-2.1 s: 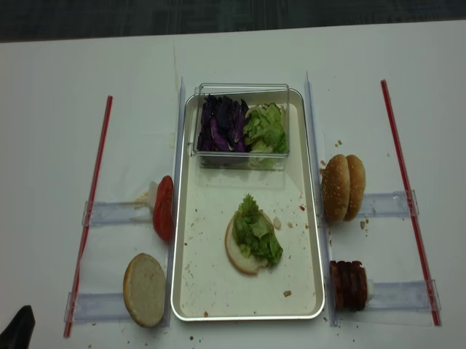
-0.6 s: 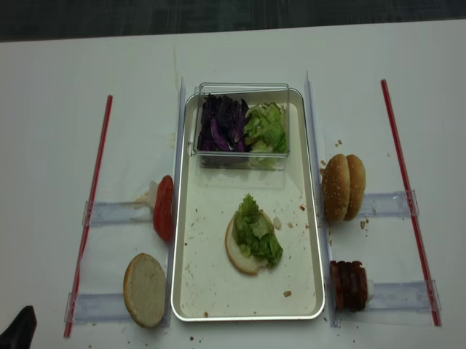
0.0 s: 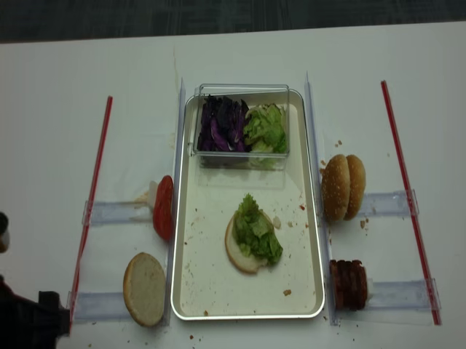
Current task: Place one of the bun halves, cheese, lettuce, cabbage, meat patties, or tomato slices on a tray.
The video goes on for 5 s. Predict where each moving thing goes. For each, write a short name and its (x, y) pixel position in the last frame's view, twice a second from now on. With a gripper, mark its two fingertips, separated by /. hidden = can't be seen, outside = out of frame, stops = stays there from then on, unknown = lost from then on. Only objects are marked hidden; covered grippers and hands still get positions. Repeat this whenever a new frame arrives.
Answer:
black robot gripper: (0, 347)/(52, 347) (11, 325)/(66, 322) (21, 286)/(78, 281) (40, 217)/(91, 213) (42, 207)/(92, 204) (70, 205)/(120, 205) (115, 205)/(164, 208) (145, 204)/(193, 207) (150, 199)/(197, 203) (153, 204)/(199, 210) (155, 209)/(200, 216)

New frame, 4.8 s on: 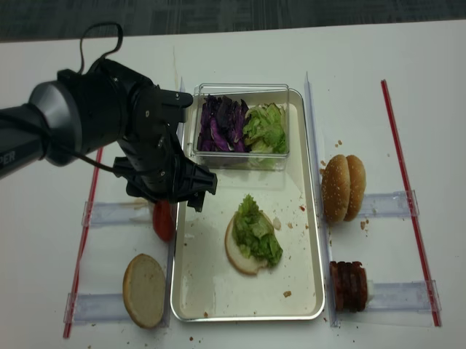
red tomato slices: (166, 207) (165, 209) (165, 209) (165, 209) (165, 209) (165, 209) (174, 209) (189, 209) (226, 203) (271, 190) (267, 212)
black robot gripper: (154, 205)/(199, 212) (157, 212)/(198, 219) (158, 213)/(185, 218) (161, 213)/(173, 216) (162, 213)/(169, 214) (162, 213)/(169, 214) (172, 212)/(178, 213) (186, 211)/(192, 212) (223, 204)/(229, 203) (268, 192)/(273, 188) (264, 212)/(269, 209)

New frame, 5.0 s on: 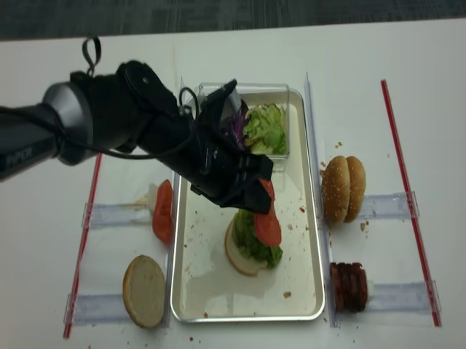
red tomato slices: (267, 212) (257, 230) (255, 235) (257, 239) stops
black robot gripper: (264, 212)/(269, 209) (256, 230)/(261, 227) (253, 234)/(257, 231) (246, 236)/(261, 233) (241, 236)/(262, 233) (238, 226)/(263, 225) (240, 205)/(265, 204) (239, 197)/(265, 195) (213, 205)/(233, 204) (178, 211)/(194, 213) (109, 192)/(143, 192)

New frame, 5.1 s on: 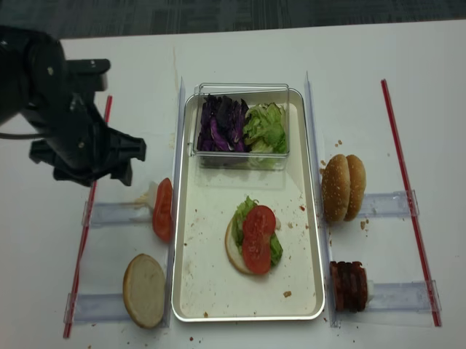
black robot gripper: (89, 185)/(129, 185) (63, 235)/(107, 232) (37, 285)/(86, 280) (18, 312)/(68, 306) (9, 309)/(57, 303) (1, 307)/(46, 301) (13, 309)/(42, 306) (26, 311)/(38, 310) (30, 312)/(36, 312) stops

